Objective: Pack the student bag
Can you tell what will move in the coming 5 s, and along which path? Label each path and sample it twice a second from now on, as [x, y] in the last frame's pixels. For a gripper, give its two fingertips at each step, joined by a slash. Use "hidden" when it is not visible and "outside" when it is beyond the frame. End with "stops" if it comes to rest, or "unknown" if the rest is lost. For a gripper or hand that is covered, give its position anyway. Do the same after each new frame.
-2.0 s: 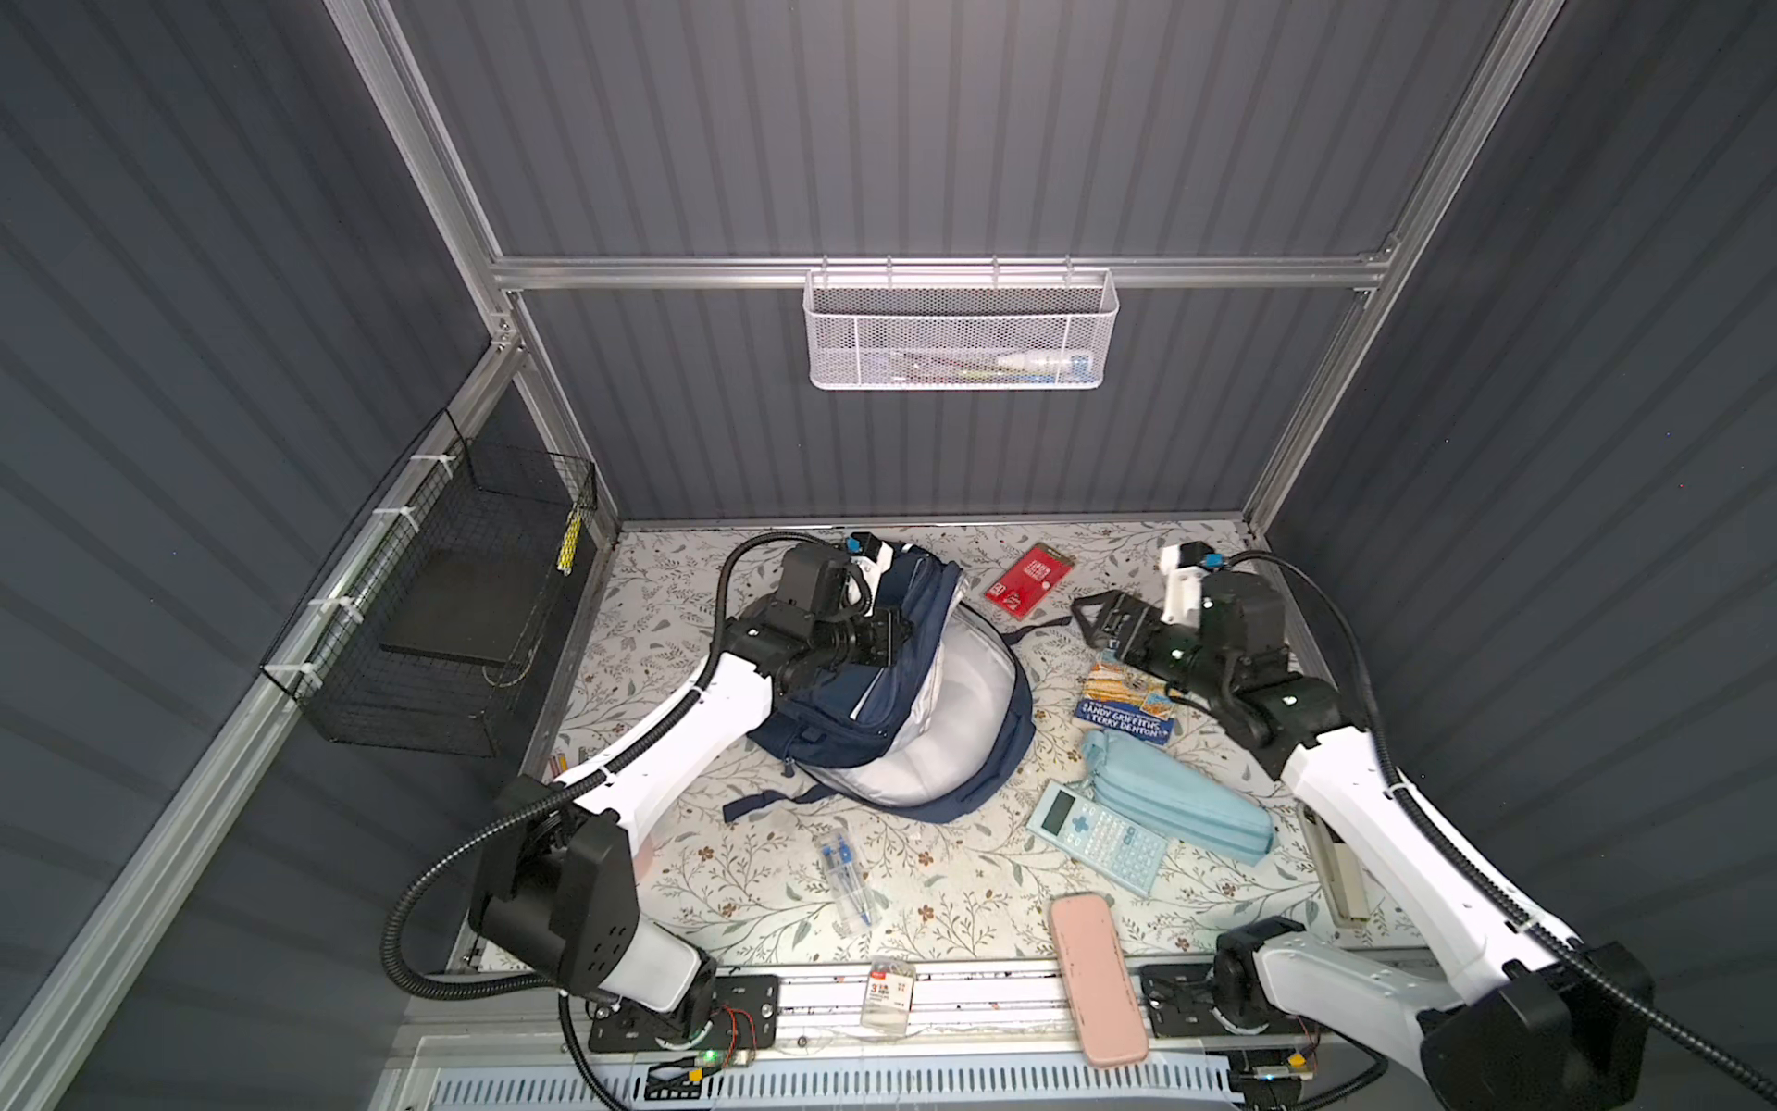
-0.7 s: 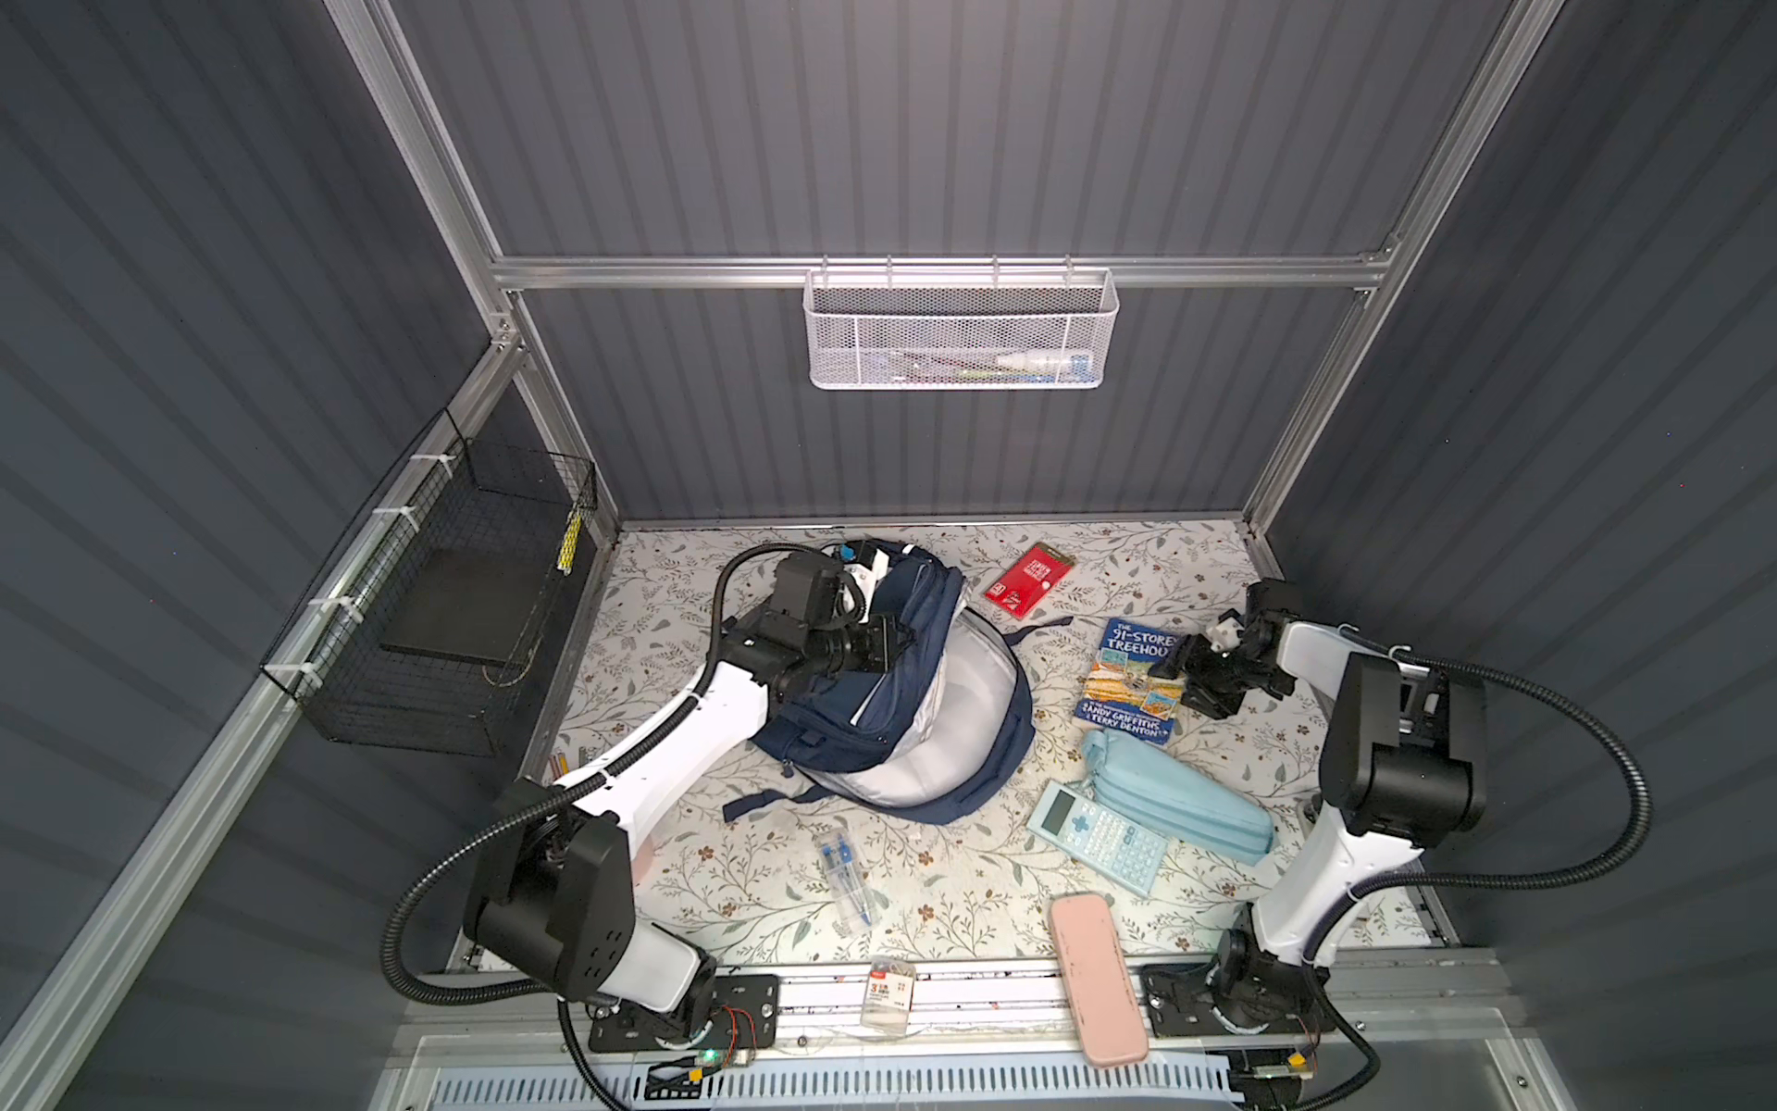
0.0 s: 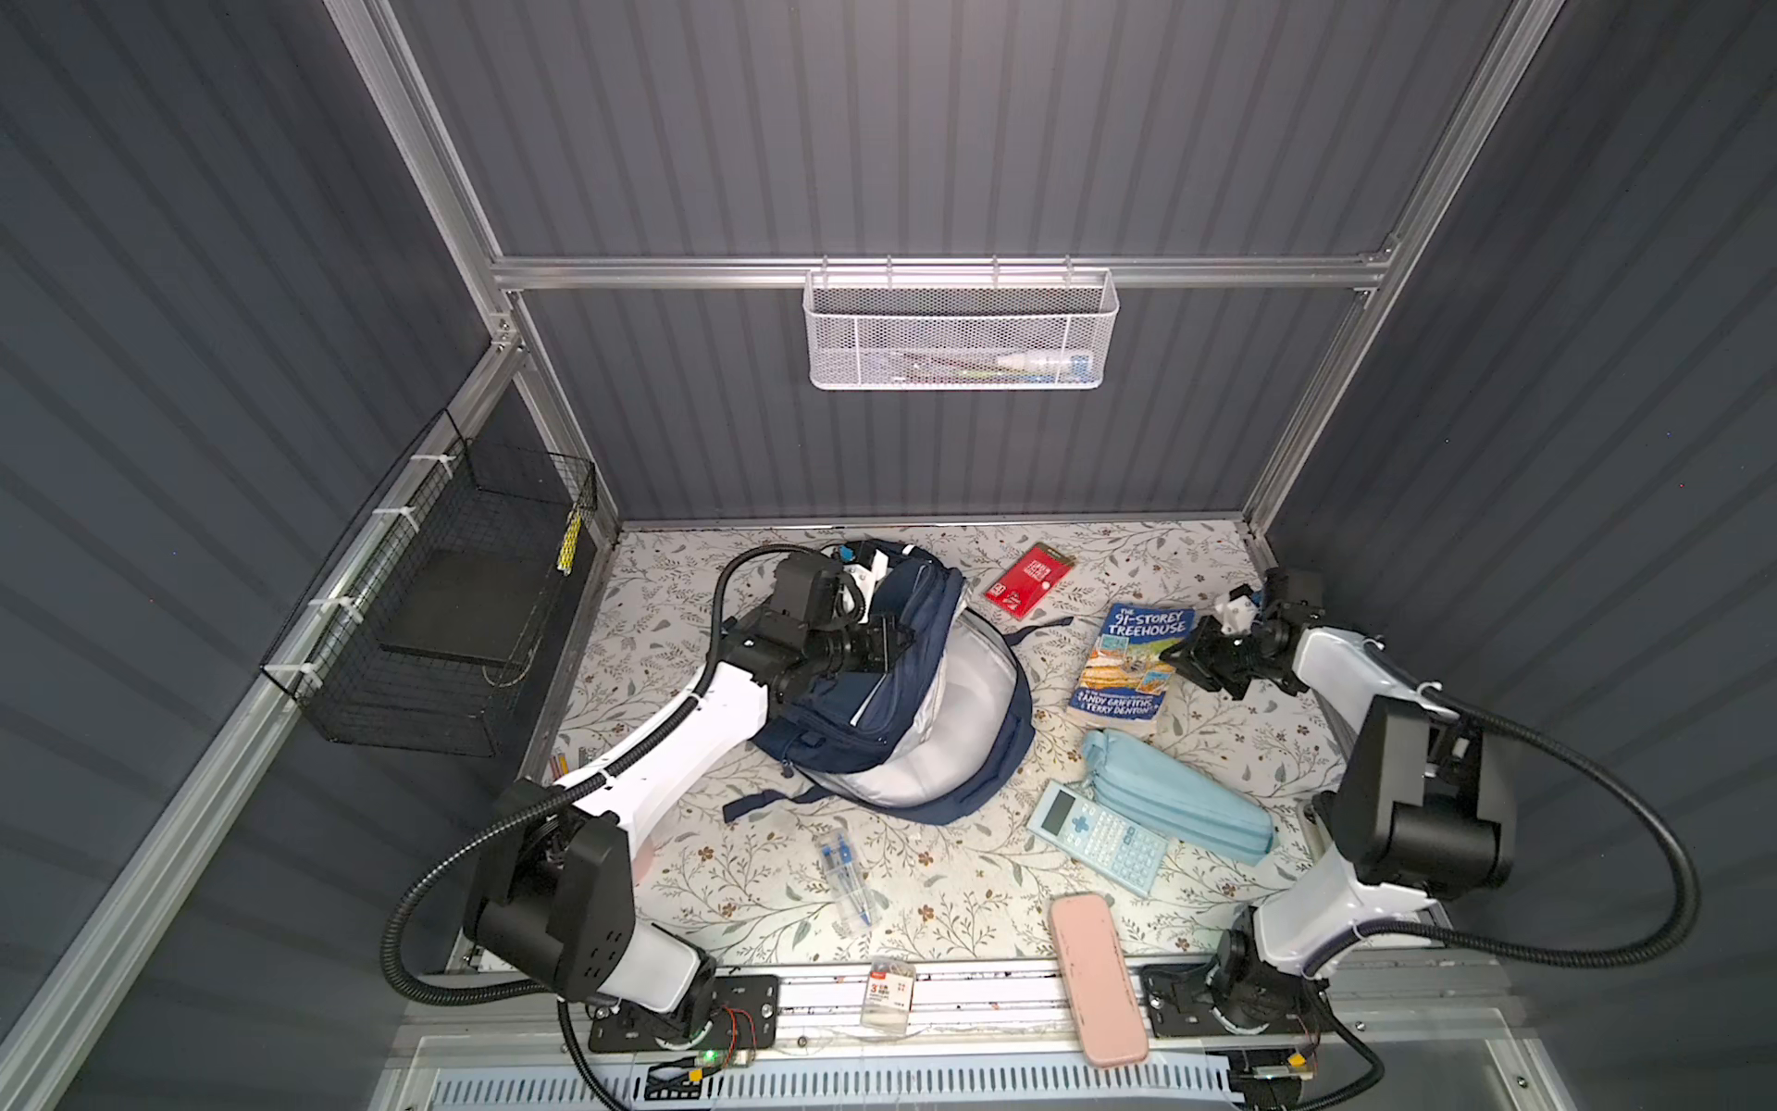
blue Treehouse book: [1133, 661] [1118, 631] [1049, 661] hidden hidden hidden hidden hidden hidden hidden hidden
left gripper: [911, 636]/[911, 647] [908, 632]/[908, 643] [908, 615]/[908, 626] [908, 601]/[908, 612] [904, 592]/[904, 603] [905, 599]/[905, 611] [915, 618]/[915, 631] [912, 638]/[911, 657] [830, 688]/[841, 710] [805, 723]/[814, 742] [783, 752]/[792, 768]
right gripper: [1163, 650]/[1166, 661] [1150, 619]/[1153, 631] [1059, 641]/[1061, 652] [979, 637]/[979, 651] [929, 636]/[929, 650] [942, 642]/[944, 661] [985, 660]/[991, 684] [1005, 715]/[1008, 739] [911, 779]/[918, 813] [895, 789]/[906, 824] [875, 798]/[892, 835]

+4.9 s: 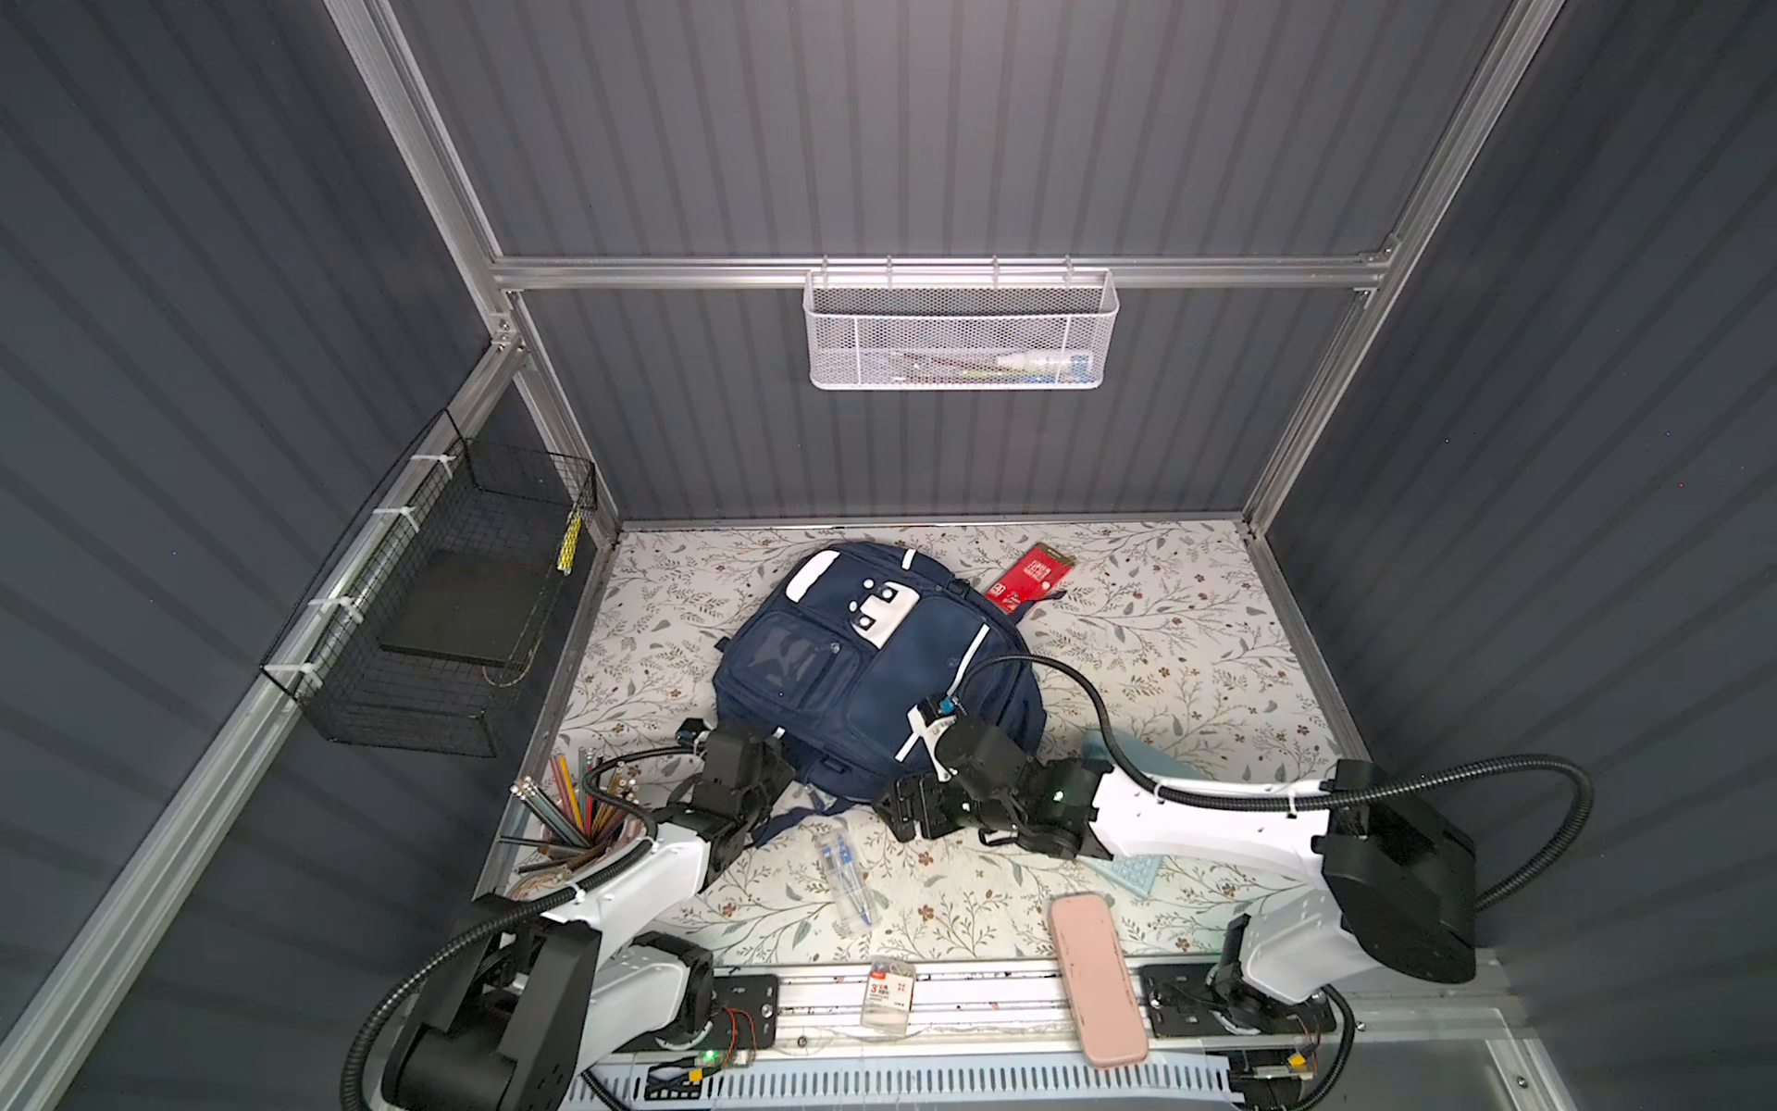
left gripper: [783, 753]/[791, 769] [787, 745]/[795, 759] [791, 737]/[798, 750] [793, 730]/[799, 741] [791, 728]/[797, 739] [792, 729]/[798, 740] [794, 736]/[799, 747] [778, 736]/[784, 747] [769, 727]/[775, 738] [762, 702]/[770, 718] [763, 739]/[769, 754]
right gripper: [880, 797]/[897, 833] [842, 805]/[859, 843] [826, 800]/[842, 839] [823, 788]/[836, 826] [818, 775]/[827, 806] [825, 760]/[834, 783] [872, 794]/[883, 816] [943, 808]/[954, 829] [952, 835]/[965, 855] [822, 800]/[834, 819] [787, 791]/[798, 810]

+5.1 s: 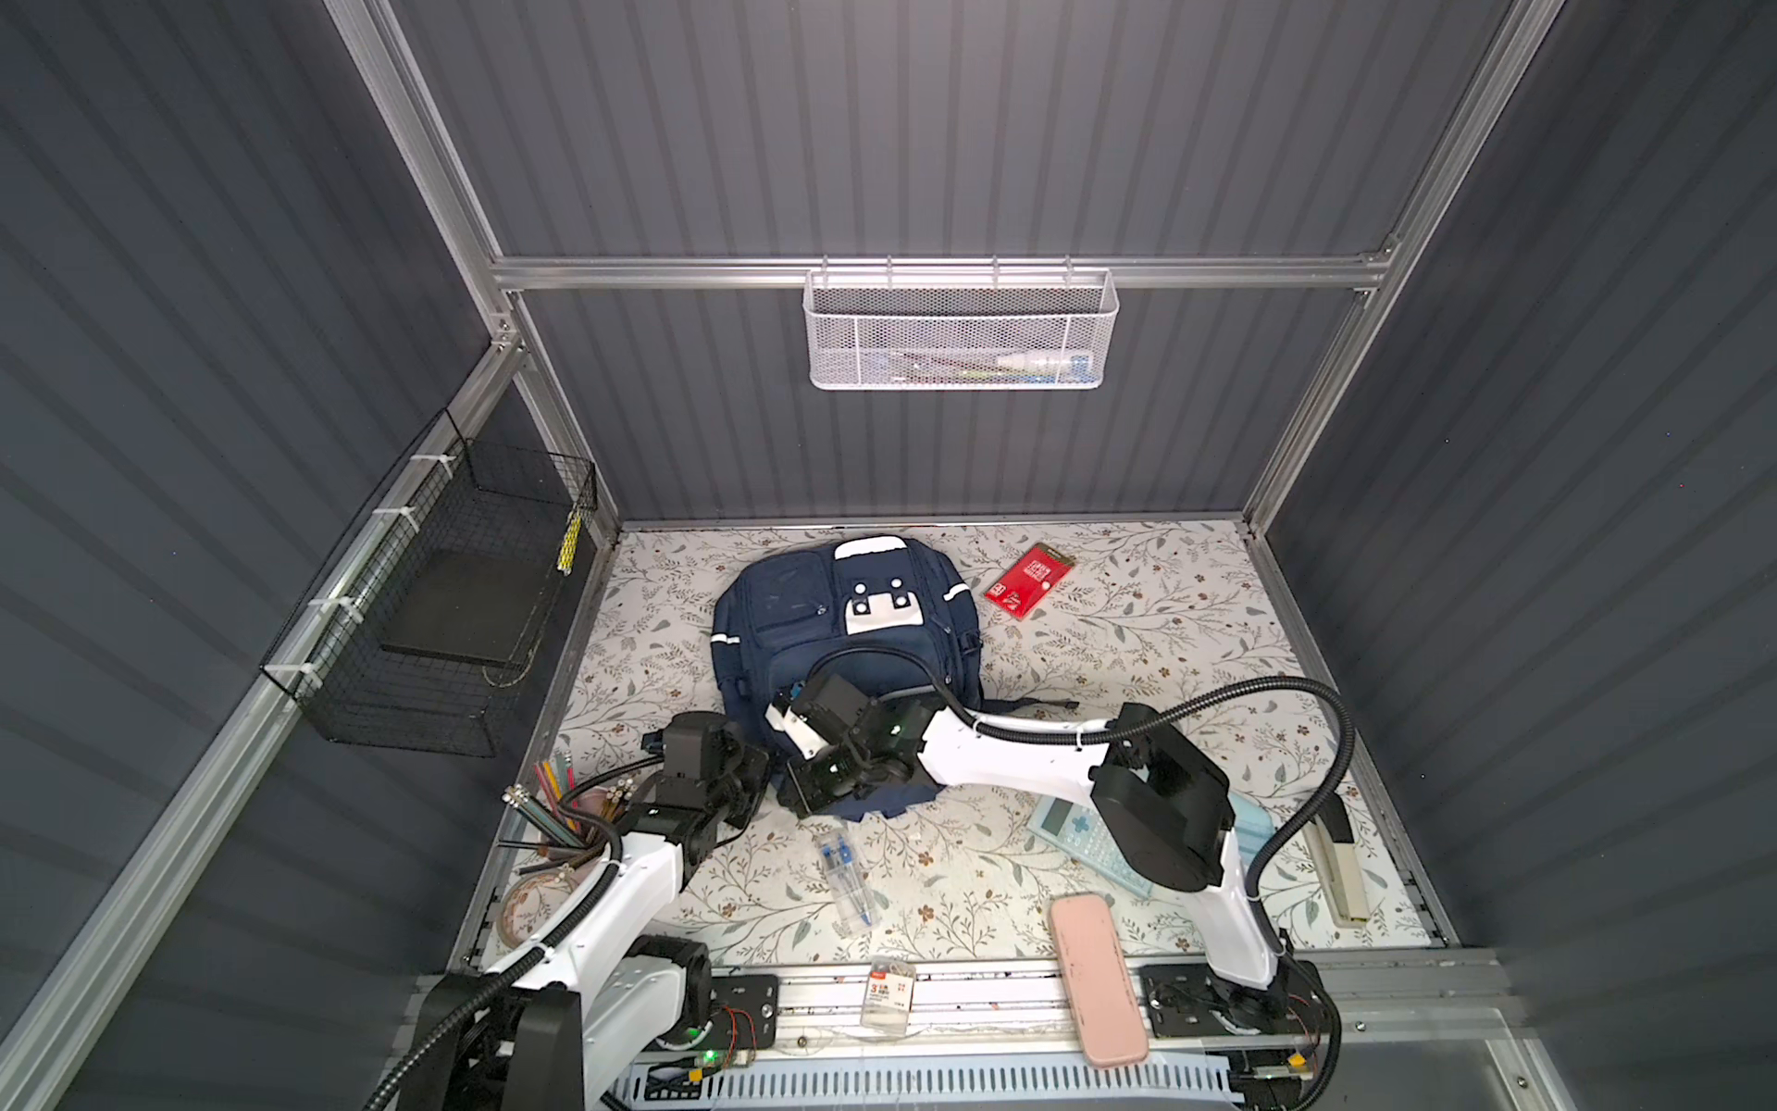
left gripper: [764, 750]/[769, 764] [766, 753]/[772, 767] [771, 734]/[777, 746] [779, 702]/[784, 713] [788, 703]/[794, 717] [814, 727]/[820, 743] [827, 747]/[833, 762] [826, 744]/[832, 755] [822, 736]/[827, 747] [820, 710]/[825, 721] [823, 700]/[829, 711]
right gripper: [786, 792]/[797, 811] [902, 797]/[914, 814] [962, 783]/[974, 800] [866, 785]/[877, 802] [839, 775]/[850, 792] [838, 780]/[849, 797] [846, 790]/[857, 807] [900, 774]/[911, 788] [954, 732]/[966, 745] [937, 751]/[948, 765] [937, 755]/[950, 770]

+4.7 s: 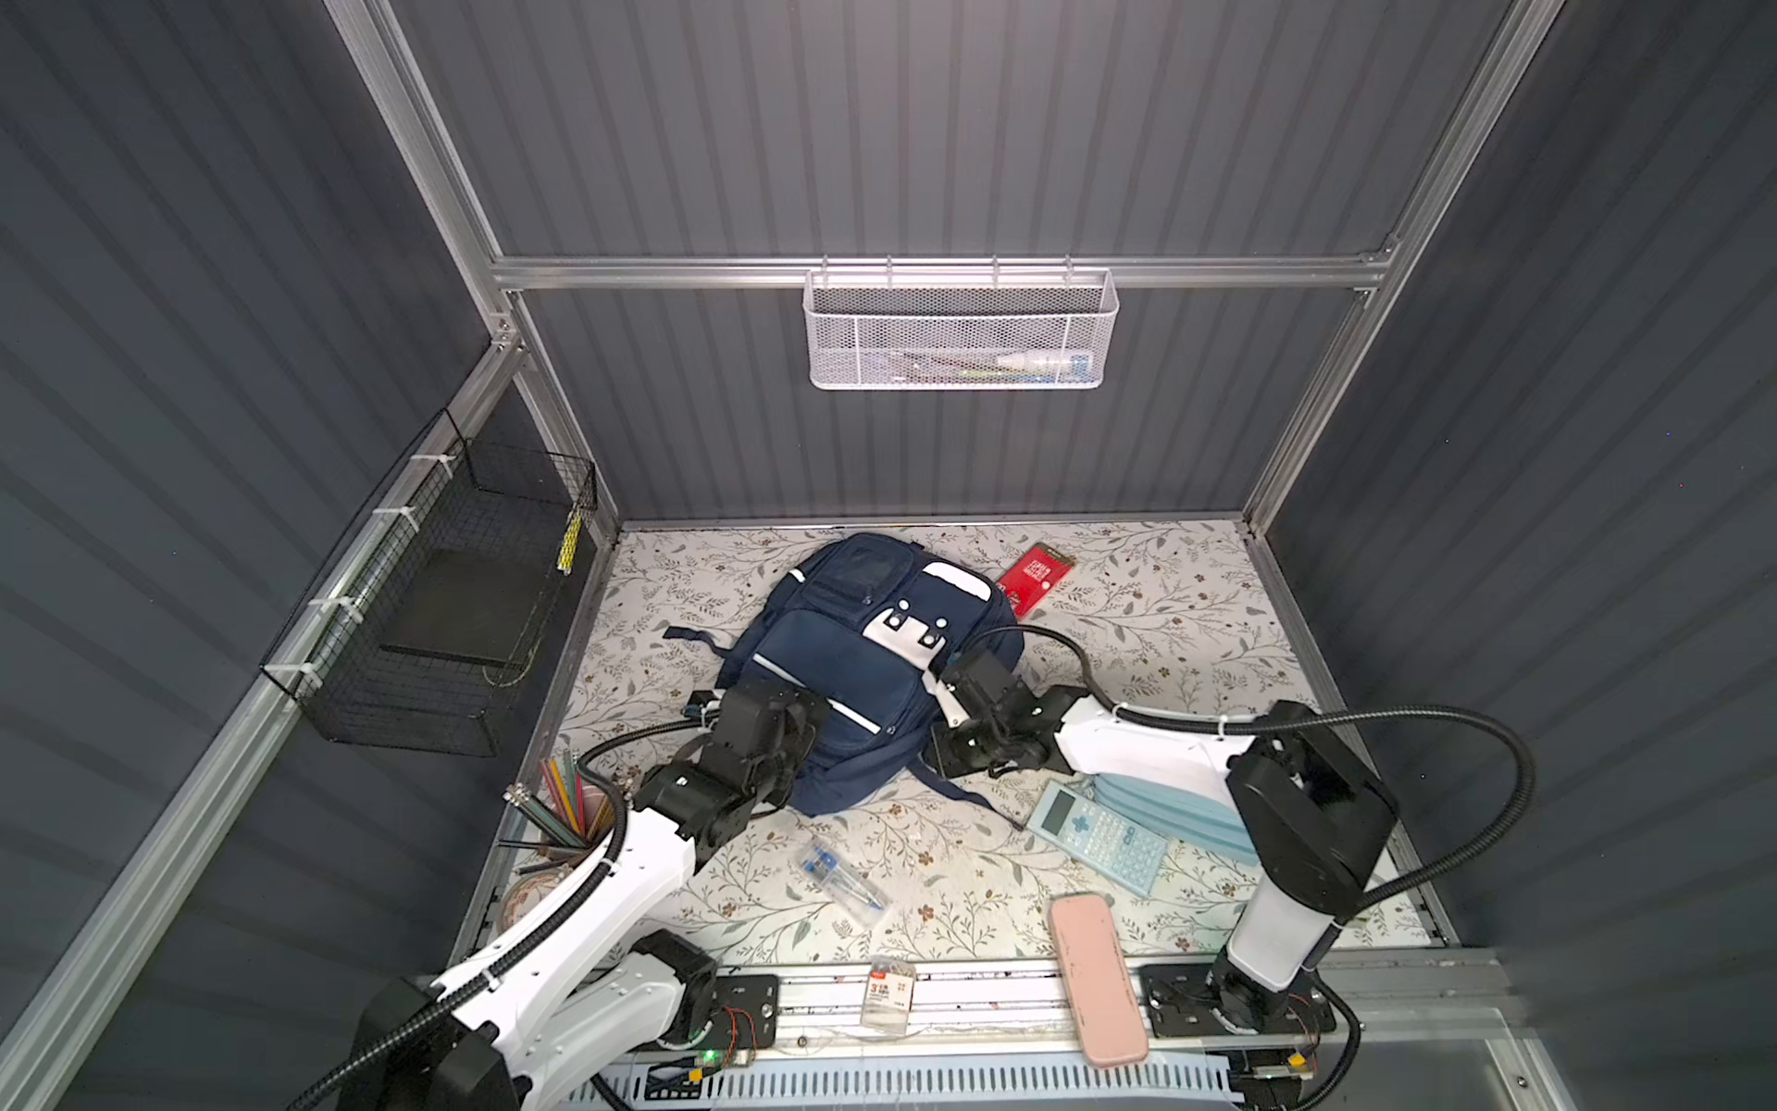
left gripper: [819, 700]/[825, 711] [826, 700]/[832, 711] [825, 704]/[831, 715] [814, 714]/[819, 725] [825, 728]/[832, 742] [844, 753]/[852, 769] [833, 737]/[842, 752] [823, 718]/[832, 732] [815, 680]/[825, 700] [807, 643]/[818, 668] [842, 647]/[853, 668]
right gripper: [930, 758]/[941, 772] [942, 753]/[955, 769] [945, 752]/[958, 769] [933, 758]/[944, 775] [936, 766]/[947, 783] [936, 769]/[947, 786] [956, 688]/[964, 707] [969, 628]/[975, 650] [955, 655]/[962, 676] [941, 683]/[949, 703] [943, 680]/[951, 699]

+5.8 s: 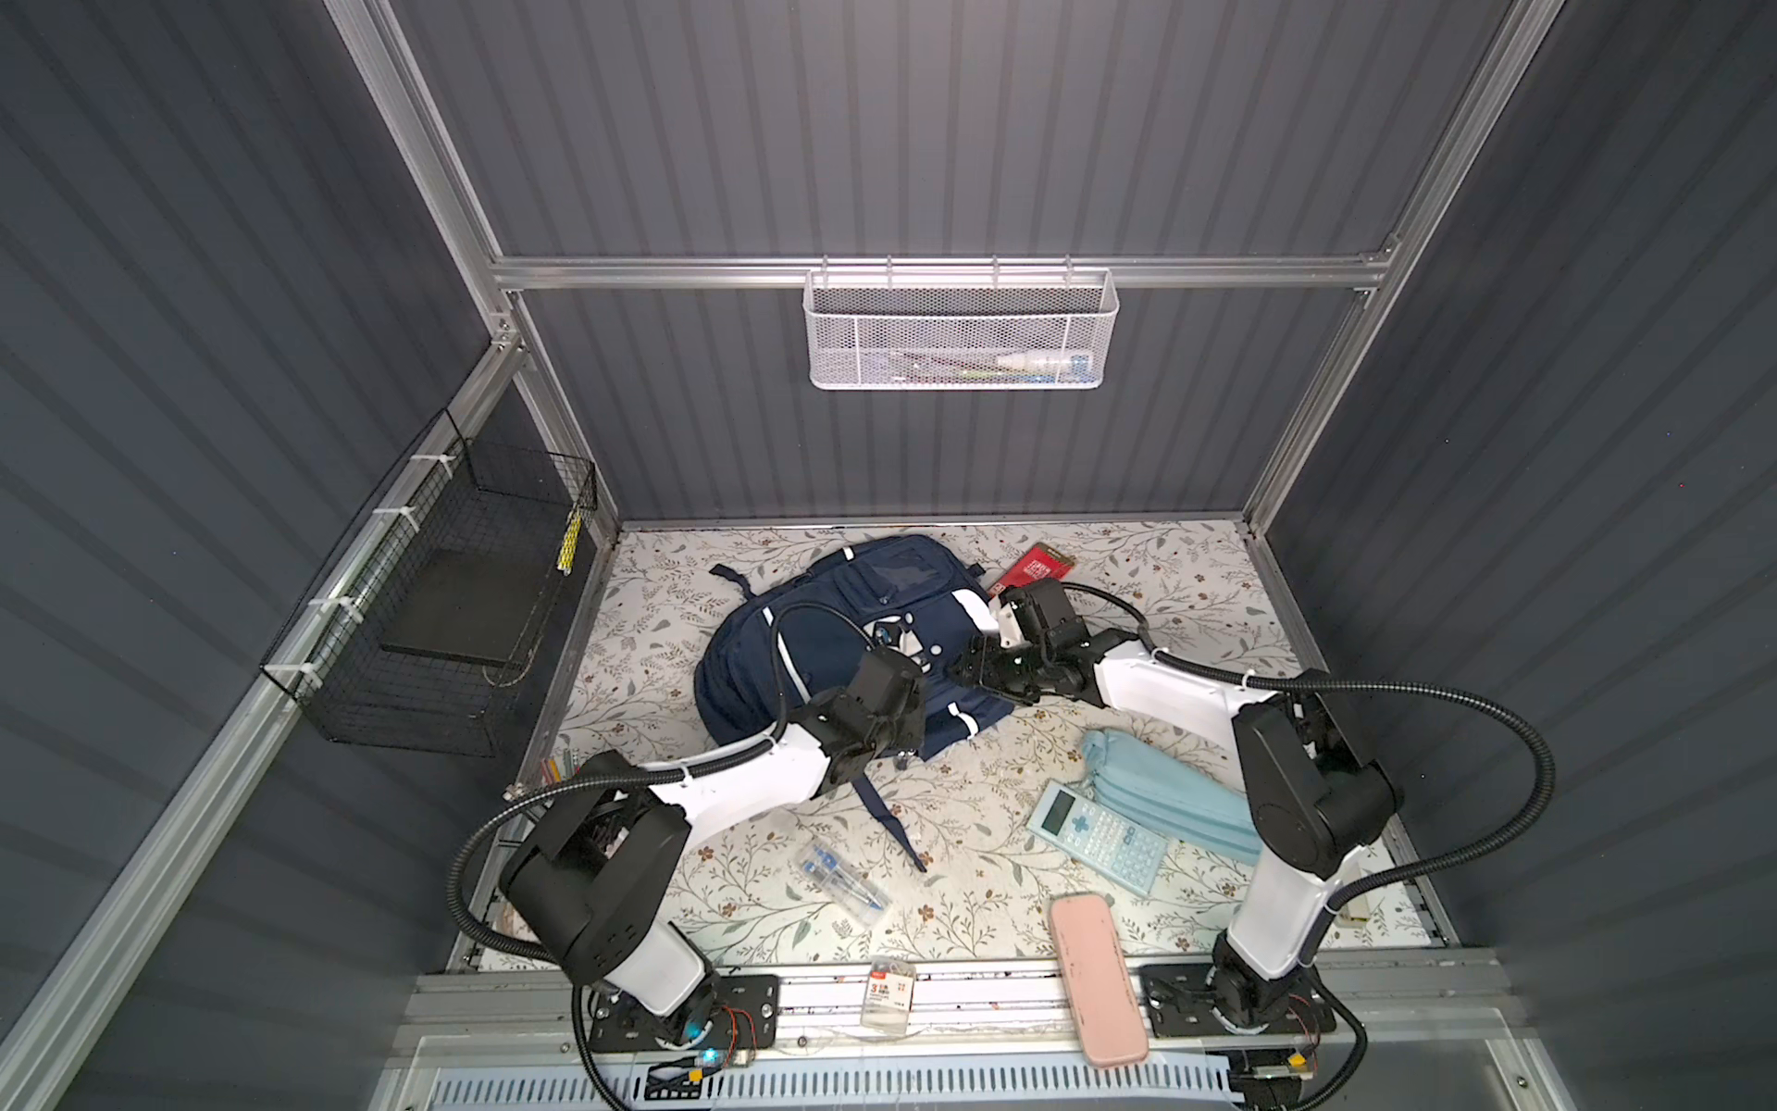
navy blue backpack: [847, 655] [846, 656] [843, 657] [839, 659] [843, 663] [856, 673] [857, 677] [886, 673] [911, 670] [906, 677] [877, 672]
left gripper: [914, 669]/[925, 680] [912, 681]/[922, 693] [898, 697]/[907, 710] [880, 713]/[888, 727] [860, 725]/[868, 739] [875, 725]/[880, 739] [877, 725]/[882, 739] [856, 731]/[861, 745] [829, 737]/[834, 751] [808, 726]/[813, 740] [847, 729]/[850, 743]
right gripper: [952, 664]/[958, 680] [952, 665]/[958, 682] [952, 668]/[958, 684] [952, 667]/[957, 684] [961, 677]/[967, 696] [925, 741]/[936, 758] [907, 739]/[918, 756] [932, 732]/[941, 747] [957, 723]/[965, 737] [983, 709]/[992, 723] [962, 686]/[970, 700]

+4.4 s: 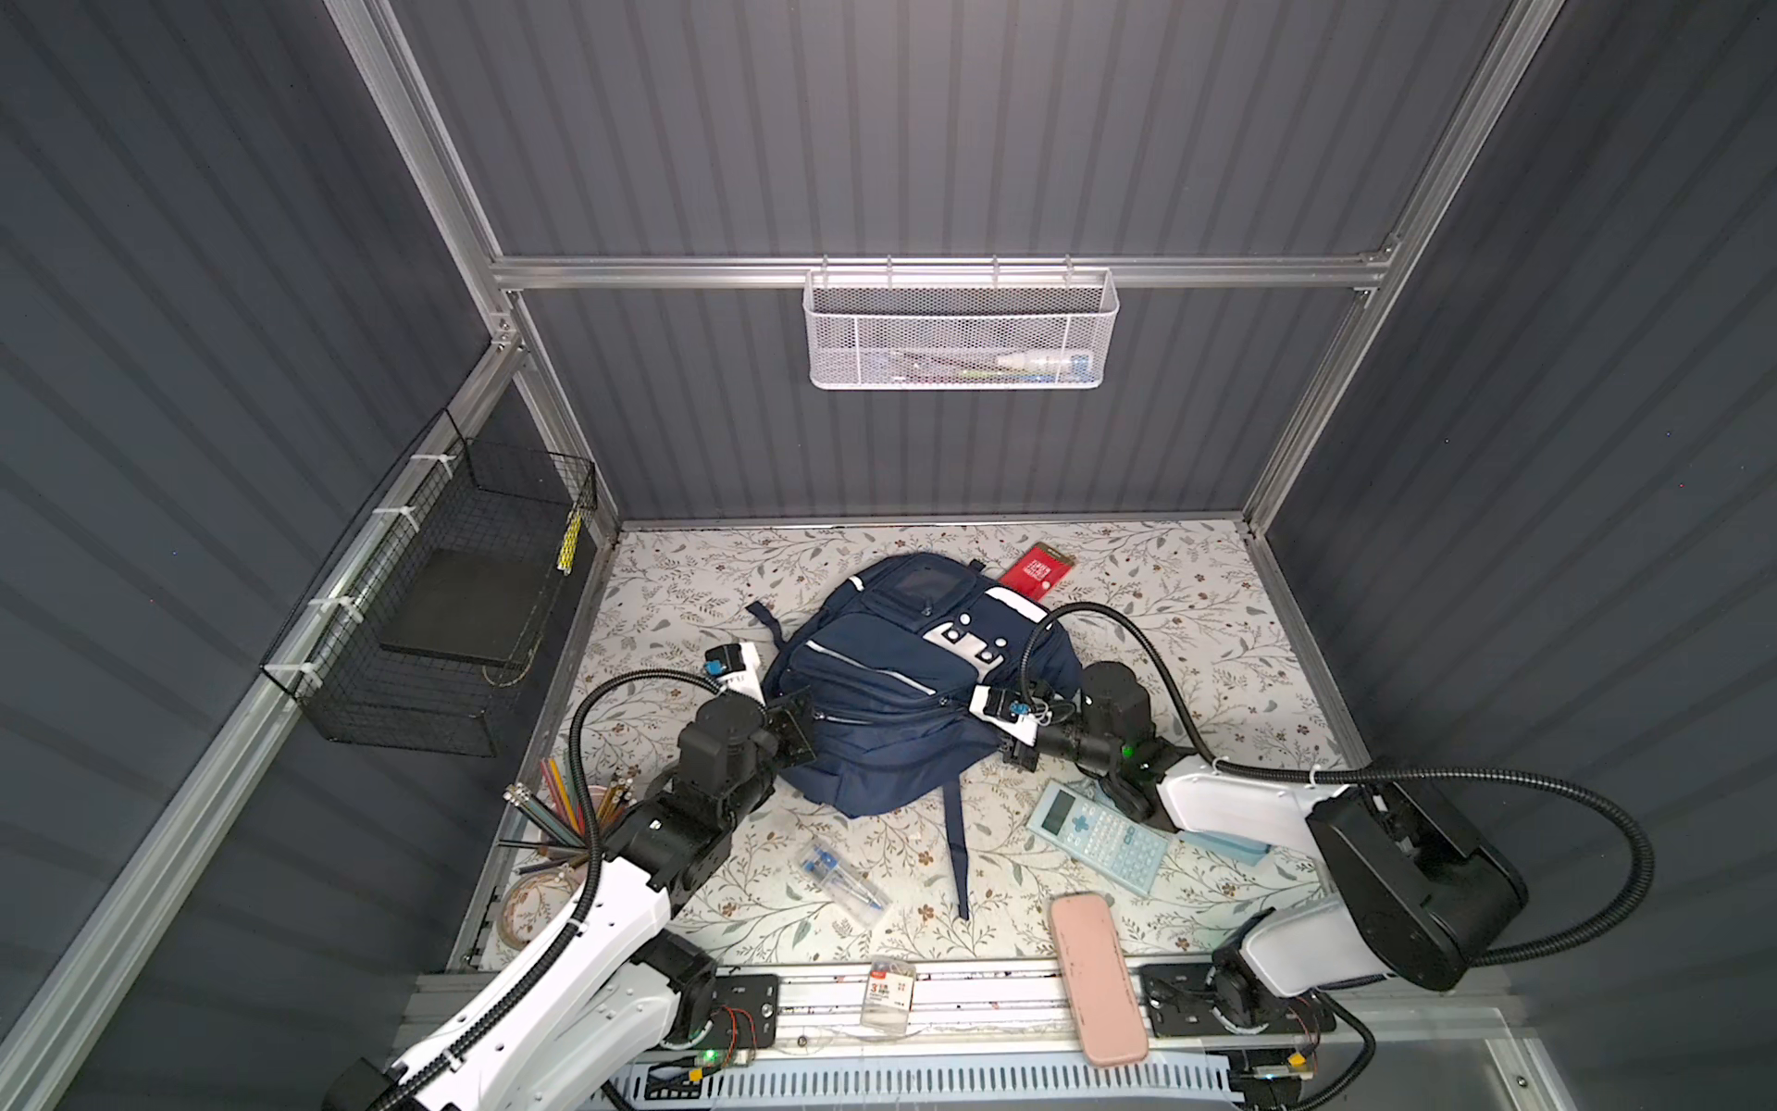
navy blue backpack: [911, 678] [877, 672] [877, 672] [888, 676] [890, 674] [878, 664] [863, 660] [861, 654] [863, 653] [875, 669] [886, 675]
left gripper: [802, 725]/[808, 739] [844, 730]/[847, 744] [866, 722]/[869, 736] [849, 729]/[852, 743] [835, 734]/[837, 748] [825, 735]/[828, 749] [830, 731]/[832, 745] [848, 721]/[851, 735] [837, 717]/[840, 730] [801, 717]/[806, 730] [791, 700]/[797, 714]
right gripper: [986, 714]/[994, 728] [969, 678]/[977, 692] [914, 739]/[922, 753] [919, 737]/[927, 751] [929, 723]/[937, 737] [945, 689]/[953, 703] [942, 690]/[951, 704] [896, 748]/[904, 762] [876, 744]/[885, 757] [912, 767]/[920, 781] [936, 772]/[944, 786]

